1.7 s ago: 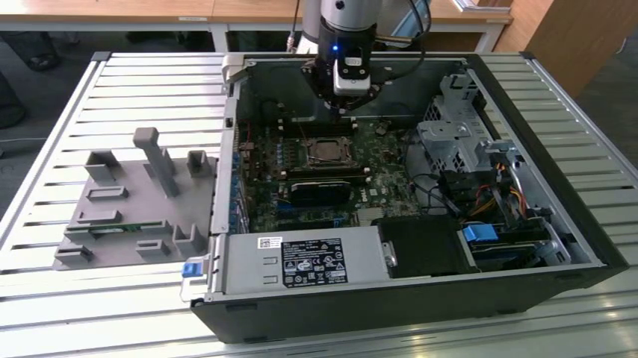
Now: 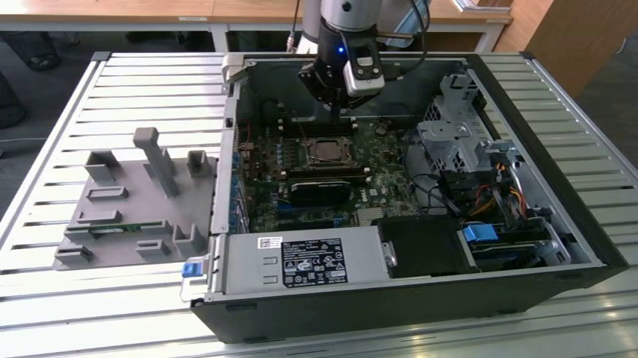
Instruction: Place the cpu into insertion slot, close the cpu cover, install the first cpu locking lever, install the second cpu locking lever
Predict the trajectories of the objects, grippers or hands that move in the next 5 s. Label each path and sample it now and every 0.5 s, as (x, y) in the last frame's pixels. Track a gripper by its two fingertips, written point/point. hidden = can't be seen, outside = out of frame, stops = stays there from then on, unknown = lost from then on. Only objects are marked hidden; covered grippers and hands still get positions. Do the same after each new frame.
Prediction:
gripper: (337, 137)/(337, 137) (337, 137)/(337, 137) (337, 137)/(337, 137) (337, 137)/(337, 137) (338, 136)/(338, 136) (338, 136)/(337, 136) (337, 136)/(337, 136) (337, 136)/(337, 136) (334, 137)/(334, 137) (322, 138)/(322, 138) (310, 139)/(309, 139)

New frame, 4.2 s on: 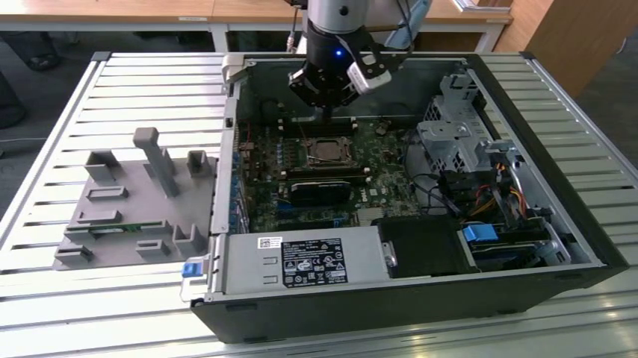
gripper: (330, 137)/(329, 137) (317, 139)/(317, 139) (305, 140)/(305, 140) (299, 140)/(298, 140) (294, 141)/(294, 141) (292, 140)/(292, 140) (291, 137)/(291, 137) (291, 136)/(291, 136) (295, 136)/(295, 136) (304, 135)/(303, 135) (316, 134)/(315, 134)

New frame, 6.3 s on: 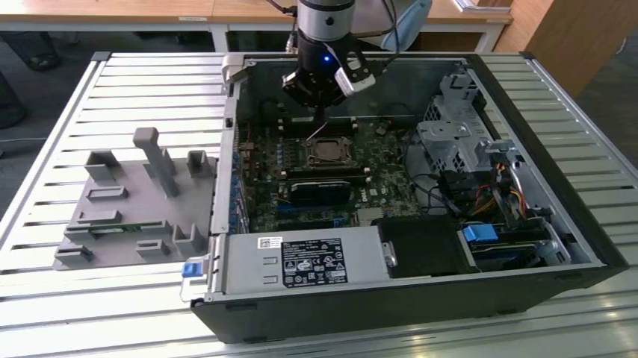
gripper: (320, 134)/(320, 135) (323, 136)/(322, 136) (324, 137)/(324, 137) (326, 137)/(326, 137) (329, 137)/(329, 137) (332, 138)/(331, 138) (334, 139)/(334, 139) (335, 140)/(335, 140) stops

